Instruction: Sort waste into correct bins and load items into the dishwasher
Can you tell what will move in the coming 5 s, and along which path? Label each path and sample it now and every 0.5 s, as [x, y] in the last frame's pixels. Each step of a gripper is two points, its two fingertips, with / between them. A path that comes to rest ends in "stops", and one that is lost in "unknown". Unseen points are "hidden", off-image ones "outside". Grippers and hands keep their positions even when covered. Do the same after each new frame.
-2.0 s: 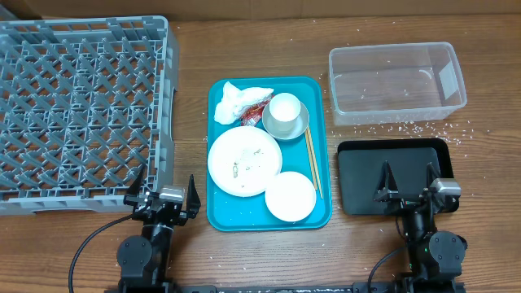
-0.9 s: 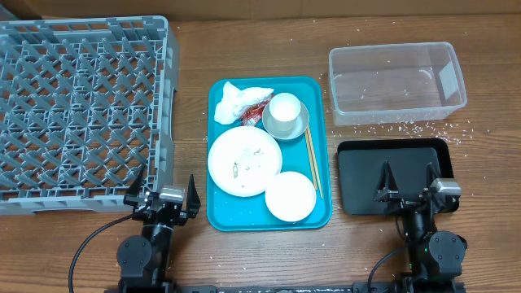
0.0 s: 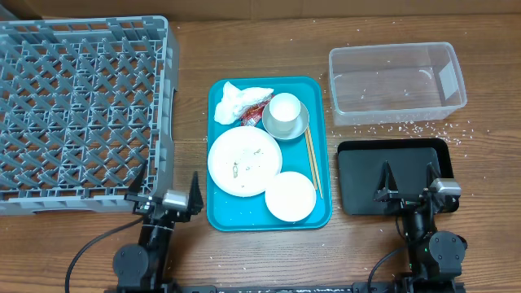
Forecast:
red wrapper: [255, 112] [255, 112] [255, 112] [255, 112] [255, 112] [255, 112] [257, 106] [279, 72] [321, 30] [387, 55] [366, 107]
large crumpled white napkin: [239, 103] [239, 103] [239, 103] [239, 103] [239, 103] [239, 103] [240, 100] [257, 76] [295, 39] [374, 59] [359, 86]
small crumpled white napkin: [235, 95] [235, 95] [235, 95] [235, 95] hidden hidden hidden [247, 77] stops
robot's left gripper: [150, 161]/[195, 172] [146, 140]/[197, 157] [173, 64]/[214, 89] [209, 77]/[243, 94] [229, 102]/[247, 110] [236, 100]/[253, 110] [244, 106]/[244, 106] [254, 65]/[254, 65] [306, 31]/[306, 31] [363, 44]/[369, 49] [330, 35]/[356, 52]

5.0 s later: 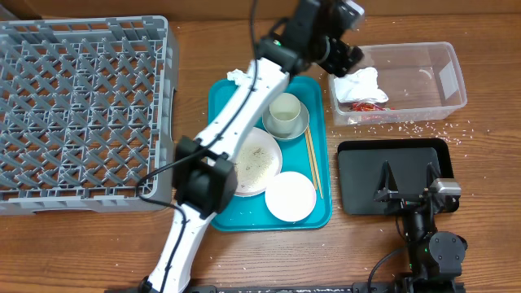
small crumpled white napkin: [247, 81] [247, 81] [247, 81] hidden [256, 82] [284, 83] [321, 84] [357, 84] [365, 85] stops
robot's left gripper: [330, 35]/[356, 52] [212, 41]/[238, 46] [240, 71]/[263, 80] [240, 80]/[261, 90] [253, 84]/[253, 85] [280, 36]/[280, 36] [355, 52]/[356, 53] [337, 46]/[367, 64] [234, 58]/[273, 63] [217, 73]/[258, 77] [272, 96]/[299, 106]

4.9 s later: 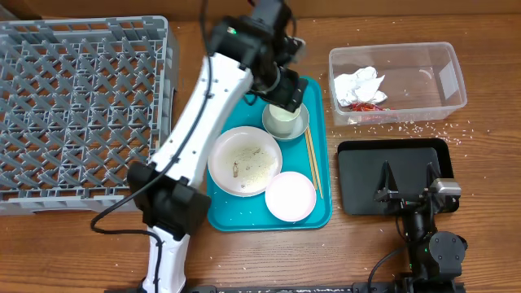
white cup: [285, 112] hidden hidden hidden hidden [206, 46] [149, 47] [107, 64] [102, 72] [107, 69] [112, 65]
robot's left gripper: [268, 93]/[299, 103] [280, 109]/[303, 122] [286, 108]/[299, 116] [292, 114]/[301, 119] [296, 118]/[296, 118] [275, 65]/[275, 65] [137, 38]/[137, 38] [88, 59]/[87, 59] [86, 67]/[86, 66] [91, 68]/[91, 68] [98, 59]/[98, 59]

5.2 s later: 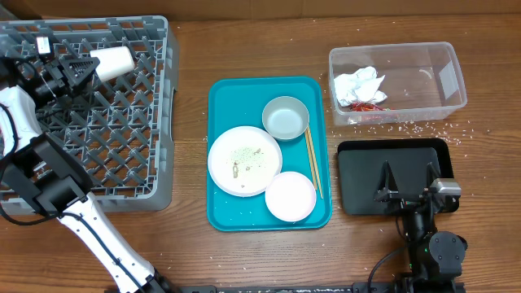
white cup: [113, 63] [108, 63] [103, 73] [104, 75] [105, 77] [106, 77] [106, 77] [103, 79] stops
robot's left gripper: [100, 59]/[100, 59] [103, 70]/[102, 67] [69, 92]/[72, 67] [82, 53]/[82, 53] [105, 57]/[105, 57] [107, 58]/[107, 58] [108, 58]/[108, 58] [102, 64]/[102, 64] [60, 84]/[60, 84] [80, 19]/[96, 10] [229, 72]/[254, 72]

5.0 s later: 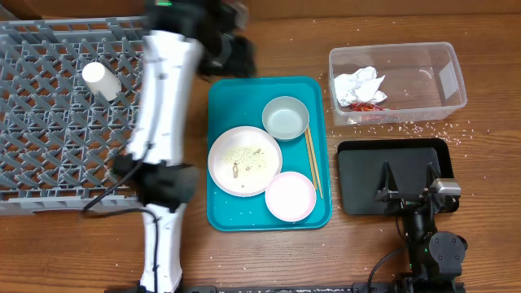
light grey bowl: [286, 119] [286, 119] [286, 119] [285, 119] [283, 119] [255, 90] [171, 54] [109, 67] [101, 80] [96, 92] [99, 94]
robot's left gripper: [237, 78]/[261, 79] [293, 119]/[308, 128] [294, 126]/[305, 135] [293, 130]/[302, 137] [298, 135]/[298, 135] [295, 97]/[295, 97] [175, 30]/[175, 30] [107, 72]/[107, 72] [97, 90]/[97, 90] [90, 87]/[90, 86] [96, 94]/[96, 93]

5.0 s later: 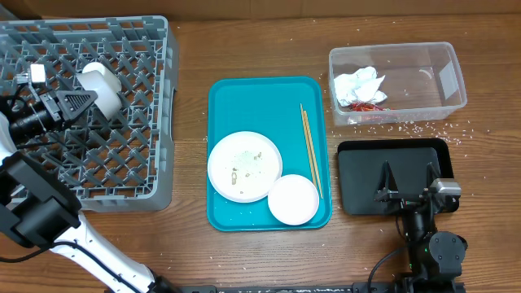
light grey bowl: [99, 94] [85, 103] [85, 114] [86, 126] stops
robot's left gripper: [96, 94]/[96, 93] [84, 113]/[85, 108] [21, 147]/[41, 117] [59, 101]/[79, 80] [226, 112]/[258, 114] [282, 175]/[310, 187] [302, 207]/[319, 230] [300, 209]/[312, 227] [299, 208]/[307, 222] [302, 216]/[304, 219] [320, 200]/[320, 200]

